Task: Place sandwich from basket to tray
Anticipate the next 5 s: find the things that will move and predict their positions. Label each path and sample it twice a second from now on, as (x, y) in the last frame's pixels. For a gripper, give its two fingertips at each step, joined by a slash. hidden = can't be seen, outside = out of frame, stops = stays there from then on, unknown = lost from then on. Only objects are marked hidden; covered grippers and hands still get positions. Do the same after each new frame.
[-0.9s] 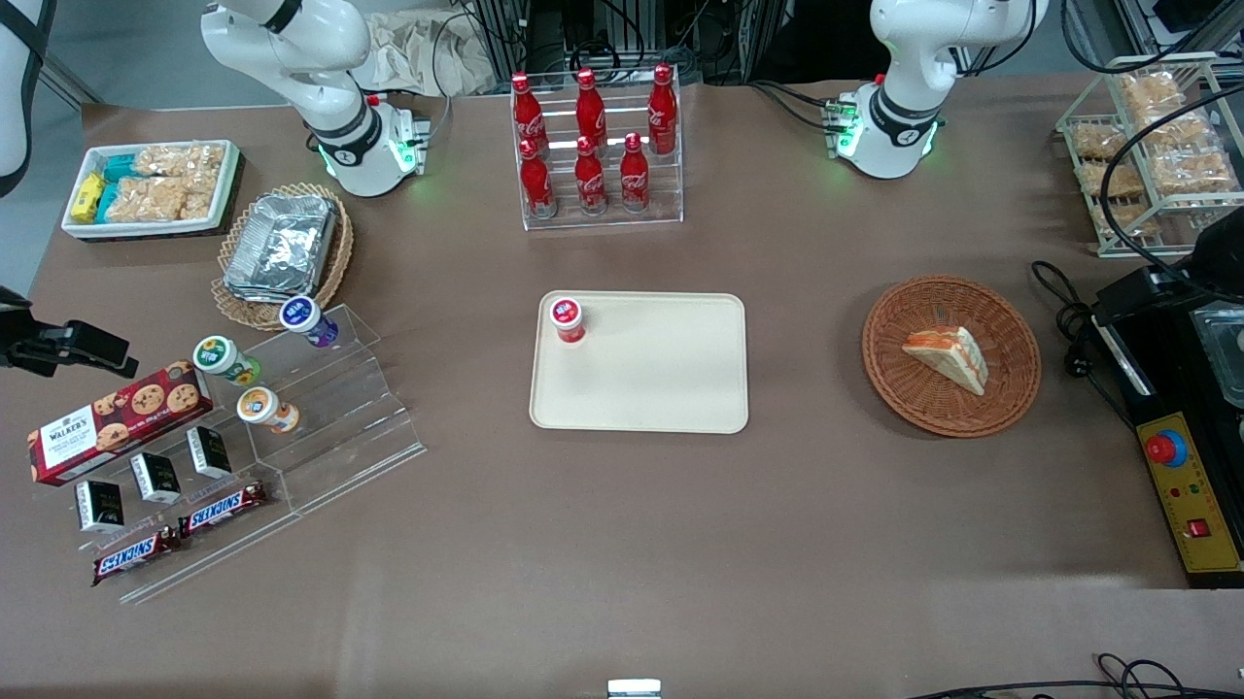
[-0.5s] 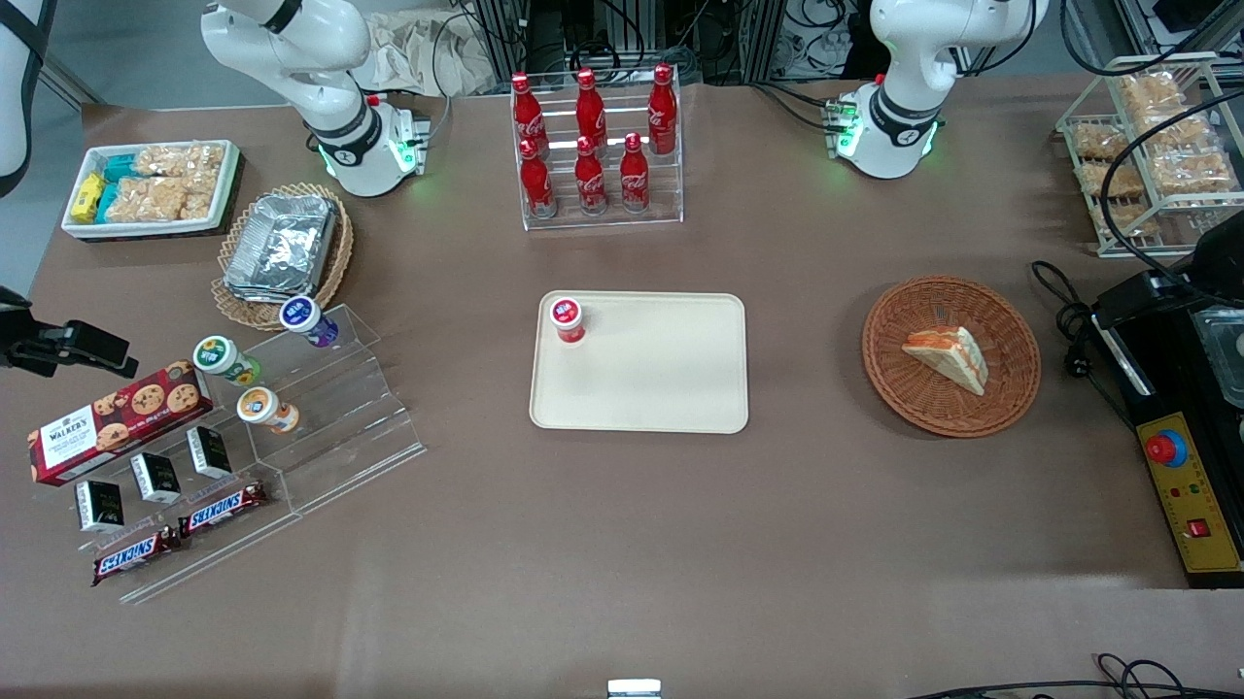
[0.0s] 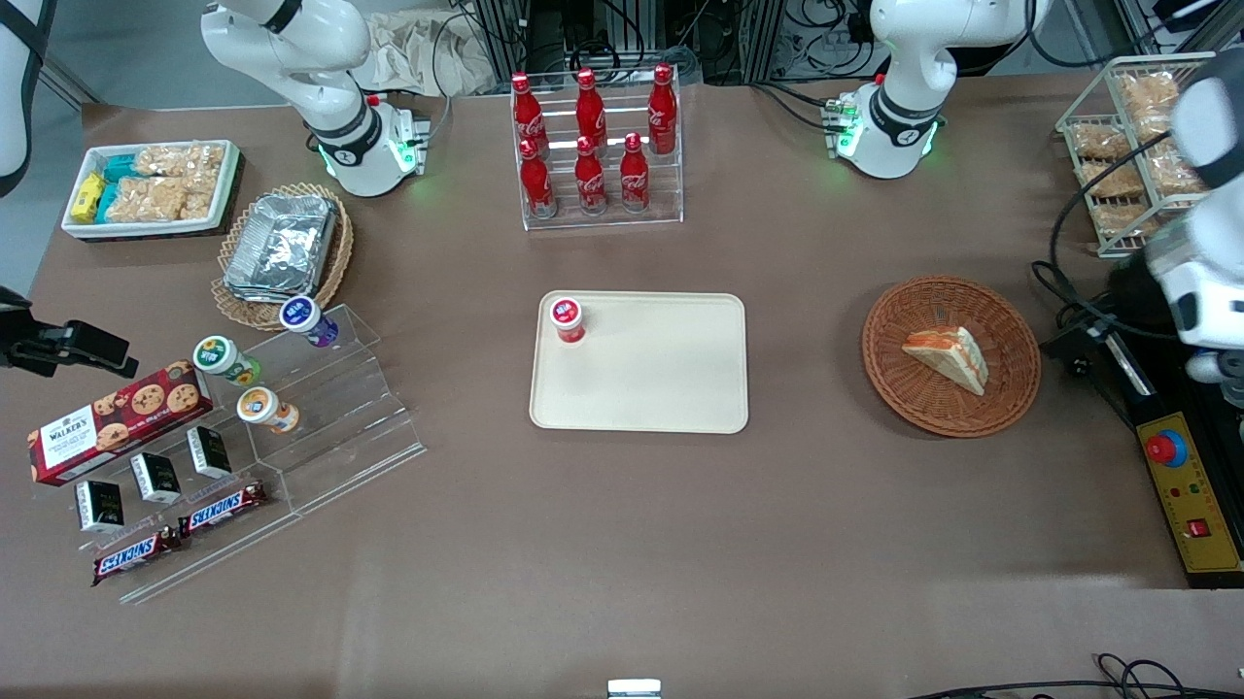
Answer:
wrapped triangular sandwich: (949, 357) (949, 357) (949, 357) (950, 358) (956, 362) (973, 354) (1051, 296) (1022, 259) (882, 288) (780, 326) (727, 360)
gripper: (1051, 353)/(1098, 310) (964, 362)/(990, 317) (946, 364)/(969, 322) (941, 373)/(960, 333) (947, 365)/(955, 349) (969, 351)/(975, 342) (1051, 291)/(1062, 282) (1018, 235)/(1035, 231) (859, 240)/(877, 239) (755, 306)/(769, 306) (718, 340)/(731, 340)

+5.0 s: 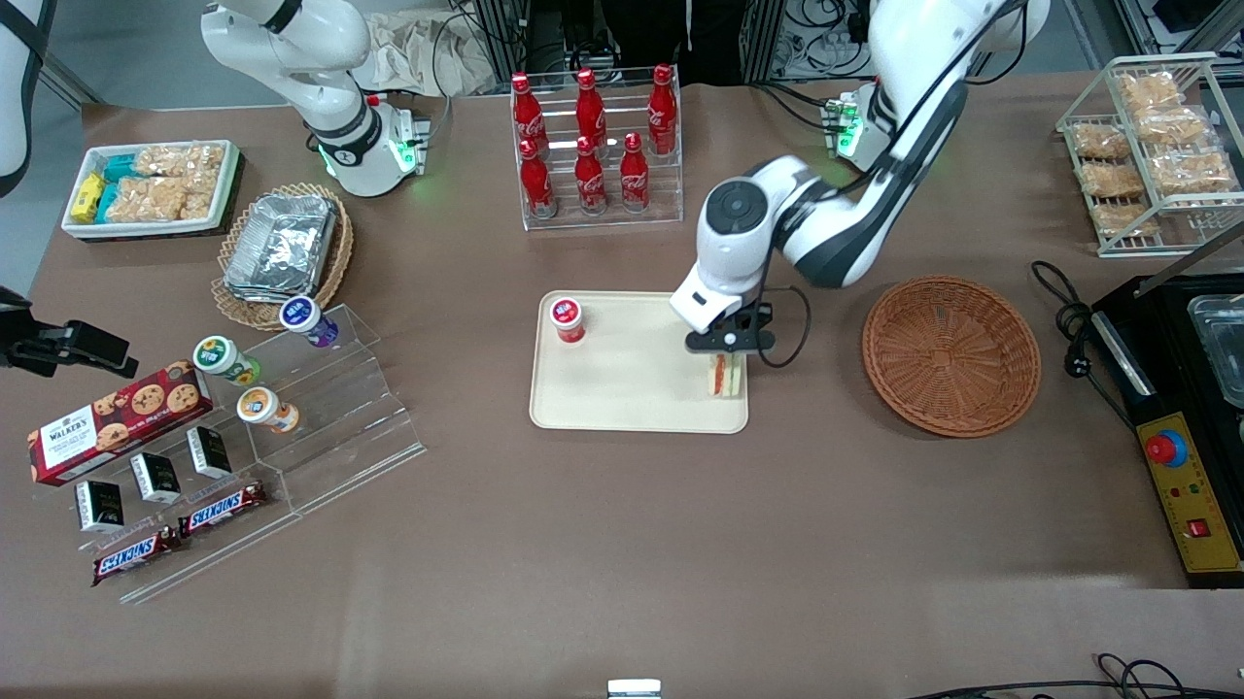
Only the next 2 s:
gripper: (719, 338)/(731, 337) (713, 353)/(724, 353) (696, 354)/(736, 352) (693, 356)/(748, 345) (772, 345)/(829, 309)

